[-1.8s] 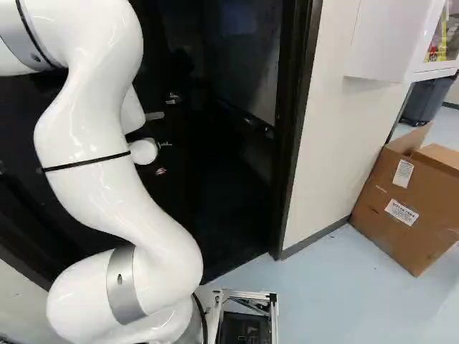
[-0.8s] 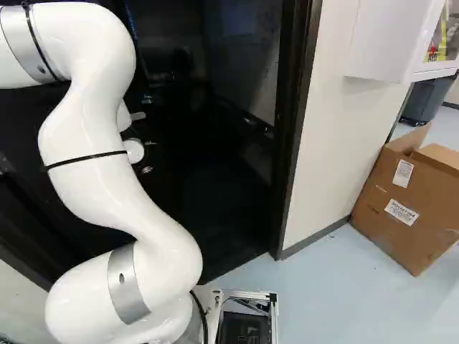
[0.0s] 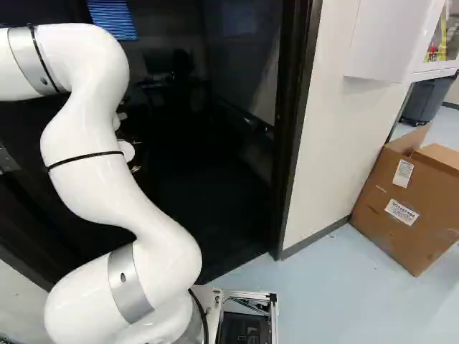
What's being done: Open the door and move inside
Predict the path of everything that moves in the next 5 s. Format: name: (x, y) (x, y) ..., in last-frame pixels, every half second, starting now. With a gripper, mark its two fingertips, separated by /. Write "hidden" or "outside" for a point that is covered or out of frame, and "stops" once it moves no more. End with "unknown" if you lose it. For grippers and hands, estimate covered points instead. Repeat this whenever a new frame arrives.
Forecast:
dark door with metal handle: (75, 133) (67, 135) (61, 140) (54, 148) (49, 156) (47, 160) (47, 161) stops
robot gripper: (116, 126)/(136, 127) (110, 128)/(129, 128) (104, 128)/(123, 129) (96, 130)/(114, 131) (90, 132)/(108, 133) (92, 131)/(110, 132) (102, 129)/(120, 129) (109, 127)/(128, 127) (116, 124)/(136, 125) (131, 121)/(153, 122) (145, 120)/(170, 121)

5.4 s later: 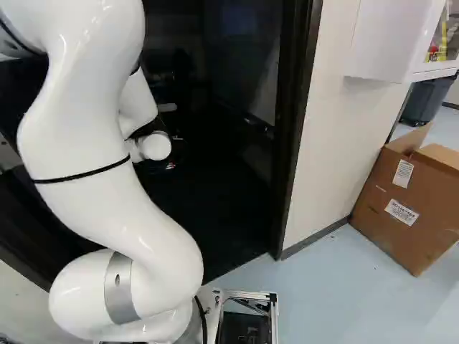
dark door with metal handle: (46, 163) (46, 163) (46, 163) (46, 163) (46, 163) (46, 163) (45, 164) (42, 169) (43, 176) (54, 181) (63, 188)
robot gripper: (159, 123)/(186, 123) (171, 134)/(201, 135) (181, 145)/(214, 146) (186, 151)/(221, 153) (191, 157)/(228, 159) stops

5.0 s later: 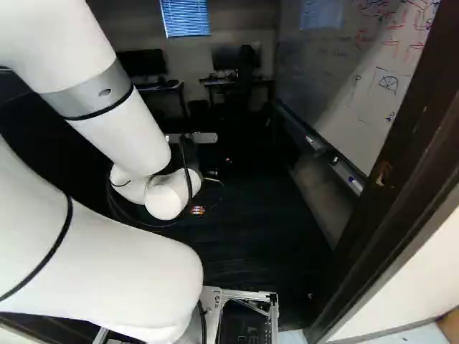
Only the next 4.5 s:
dark door with metal handle: (63, 188) (63, 195) (59, 206) (55, 216) (50, 230) (46, 244) (41, 262) (36, 281) (32, 293) (30, 301)

